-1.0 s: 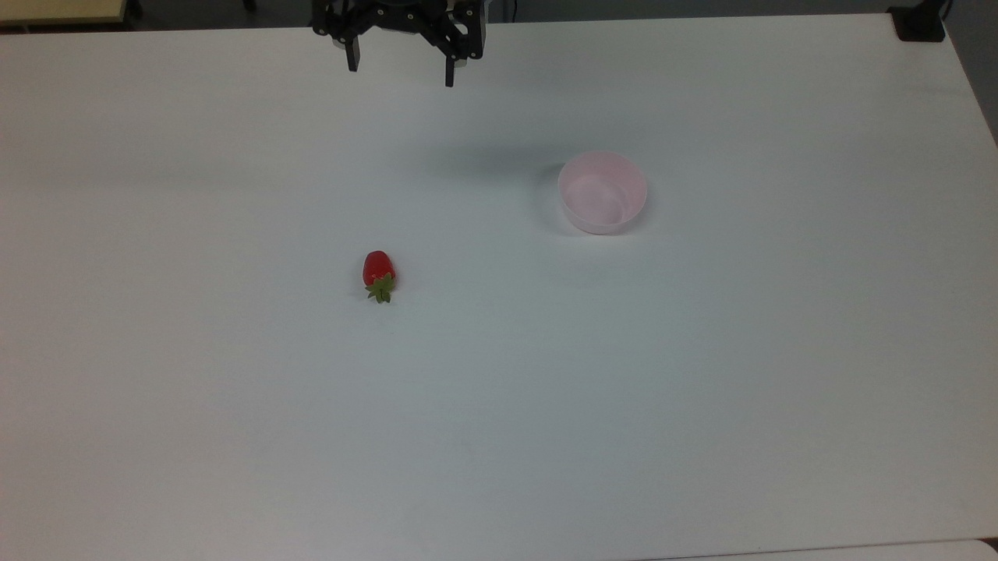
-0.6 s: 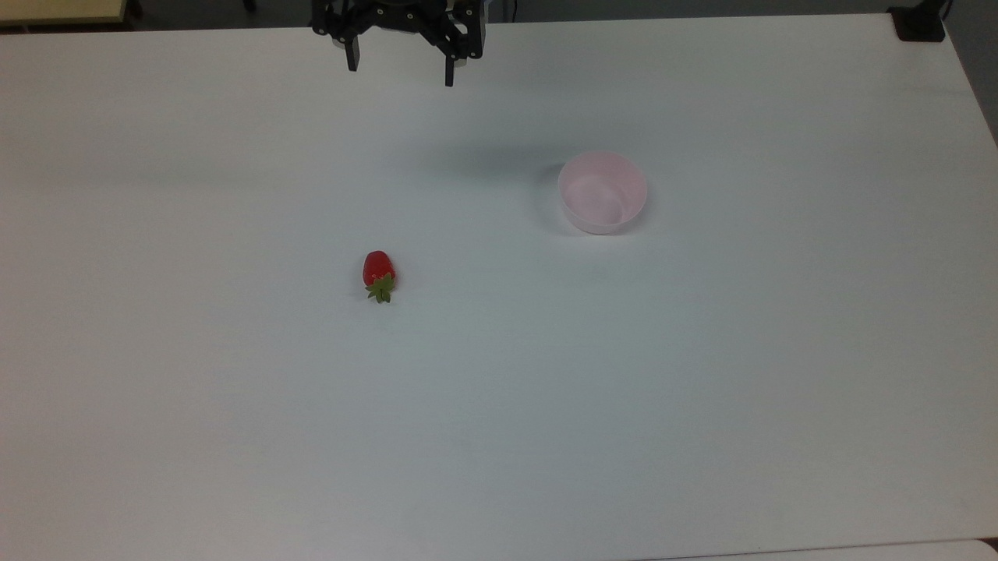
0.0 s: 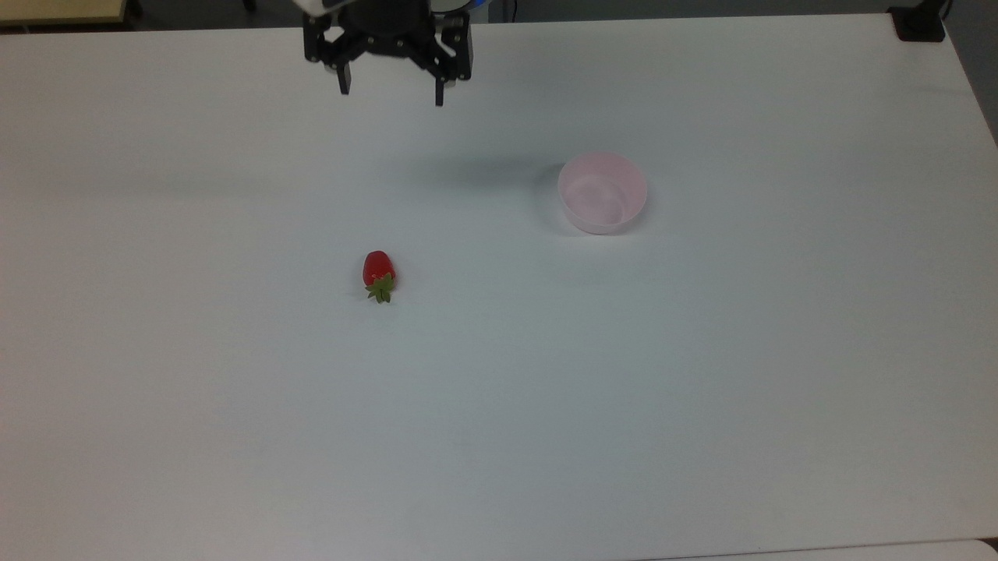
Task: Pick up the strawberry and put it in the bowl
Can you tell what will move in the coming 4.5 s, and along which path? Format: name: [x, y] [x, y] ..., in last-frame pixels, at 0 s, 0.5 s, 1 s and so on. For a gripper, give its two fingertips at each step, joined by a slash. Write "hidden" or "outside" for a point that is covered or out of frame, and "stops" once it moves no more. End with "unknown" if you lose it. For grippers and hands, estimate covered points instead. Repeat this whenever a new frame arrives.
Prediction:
red strawberry: [379, 276] [379, 276] [379, 276] [379, 276] [375, 277] [468, 236] [553, 188] [596, 171] [594, 199] [593, 198]
gripper: [351, 87]/[436, 97] [342, 173]/[419, 181] [344, 237]/[410, 244] [343, 265]/[400, 272] [360, 280]/[391, 283] [440, 249]/[472, 248] [549, 188]/[579, 185] [582, 172]/[614, 171] [571, 155]/[639, 156] [434, 103]/[515, 111]

